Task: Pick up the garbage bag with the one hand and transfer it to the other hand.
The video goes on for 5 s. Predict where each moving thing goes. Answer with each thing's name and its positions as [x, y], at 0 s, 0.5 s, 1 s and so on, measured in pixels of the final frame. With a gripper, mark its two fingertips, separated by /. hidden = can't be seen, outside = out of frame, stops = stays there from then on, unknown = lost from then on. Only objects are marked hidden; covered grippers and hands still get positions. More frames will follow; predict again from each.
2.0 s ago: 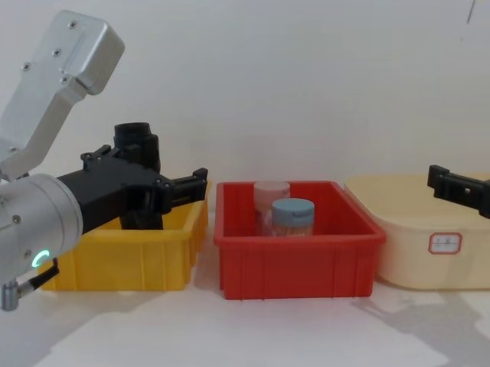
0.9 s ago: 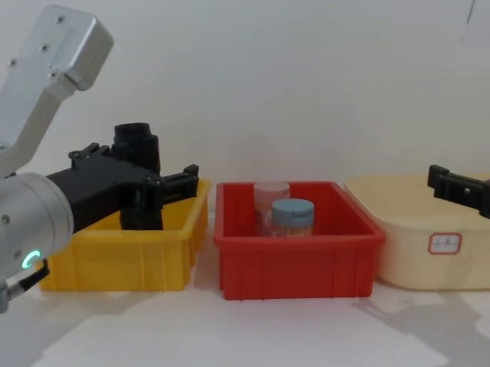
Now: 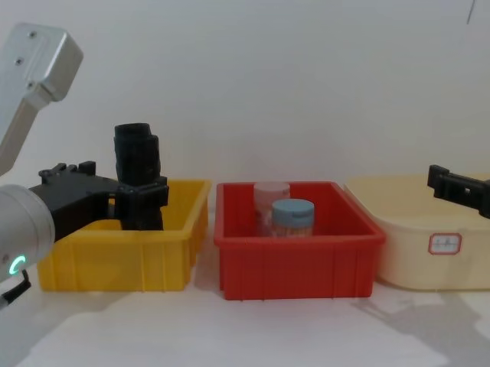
black garbage bag roll: [141, 203] [141, 203] [141, 203] [141, 203] [143, 197] [158, 153] [194, 88] [274, 104] [326, 115] [359, 116] [379, 102]
robot's left gripper: [96, 164]/[164, 182] [99, 166]/[164, 179] [100, 159]/[164, 170] [106, 161]/[167, 170] [132, 159]/[171, 164] [152, 111]/[181, 115] [187, 23]/[216, 26] [273, 33]/[302, 36] [334, 78]/[364, 82] [363, 61]/[394, 63] [385, 48]/[416, 50]

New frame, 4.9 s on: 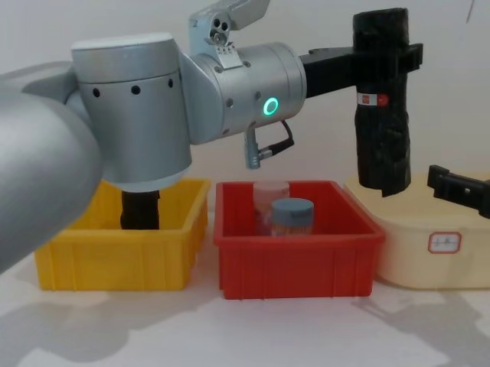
black garbage bag roll: [382, 101] [367, 109] [363, 111] [359, 113] [358, 113] [358, 113] [358, 113] [358, 113] [357, 113] [356, 112] [363, 107]
robot's left gripper: [386, 47]/[417, 49] [371, 57]/[401, 59] [365, 61]/[394, 63] [363, 62]/[392, 64] [363, 63]/[391, 65] [363, 63]/[391, 65] [363, 63]/[391, 65] [363, 63]/[391, 65] [363, 63]/[391, 65] [363, 63]/[391, 64] [353, 62]/[402, 65]
robot's right gripper: [430, 178]/outside [430, 178]/outside [406, 176]/[473, 164] [374, 182]/[439, 171] [375, 169]/[438, 163] [351, 162]/[411, 157] [330, 162]/[389, 157] [314, 157]/[371, 153] [316, 157]/[357, 155] [321, 155]/[350, 153] [321, 150]/[351, 149]

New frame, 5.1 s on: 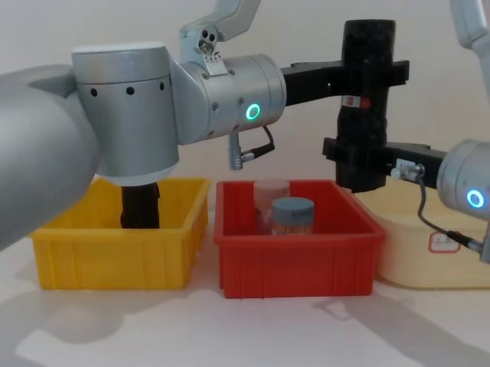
black garbage bag roll: [364, 106] [420, 89] [488, 78] hidden hidden hidden hidden hidden hidden hidden hidden
robot's left gripper: [351, 62]/[405, 66] [347, 62]/[409, 66] [347, 62]/[409, 66] [347, 62]/[409, 66] [313, 55]/[375, 57] [253, 60]/[315, 60] [243, 72]/[304, 75] [234, 78]/[294, 83] [231, 80]/[291, 85] stops
robot's right gripper: [326, 148]/[355, 148] [380, 131]/[410, 132] [464, 119]/outside outside outside [483, 112]/outside [408, 126]/[469, 112] [341, 160]/[401, 147] [299, 182]/[358, 172] [272, 185]/[331, 178] [263, 189]/[321, 182]

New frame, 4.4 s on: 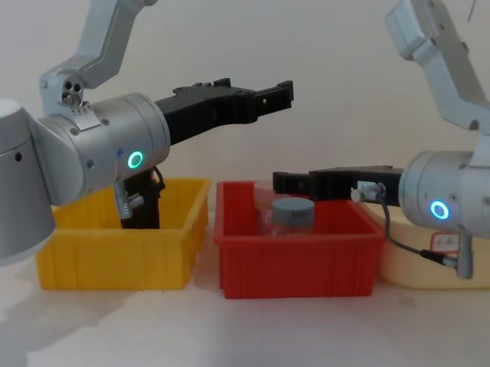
toothpick jar with blue lid: [292, 232] [292, 232] [292, 232] [292, 232] [292, 232] [292, 232] [292, 232] [292, 232] [292, 232] [290, 232] [305, 201]
robot's right gripper: [275, 184]/[335, 177] [264, 188]/[322, 182] [254, 189]/[311, 183] [247, 197]/[304, 189] [262, 202]/[318, 193] [275, 201]/[330, 192] [275, 207]/[329, 197] [272, 208]/[326, 199] [264, 212]/[316, 203] [268, 210]/[303, 204] [281, 179]/[316, 174]

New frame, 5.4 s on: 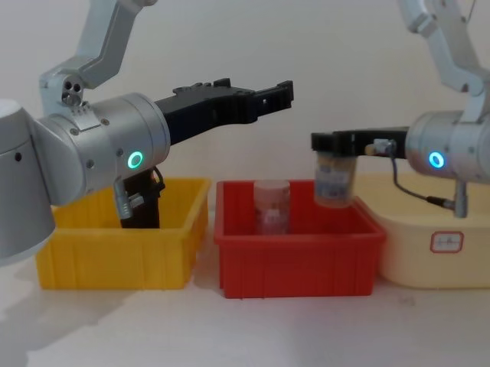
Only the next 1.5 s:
toothpick jar with blue lid: [335, 170] [392, 148] [432, 202] [435, 217]
robot's right gripper: [314, 143]/[350, 139] [368, 121]/[405, 117] [416, 127]/[458, 123] [410, 140]/[468, 133]

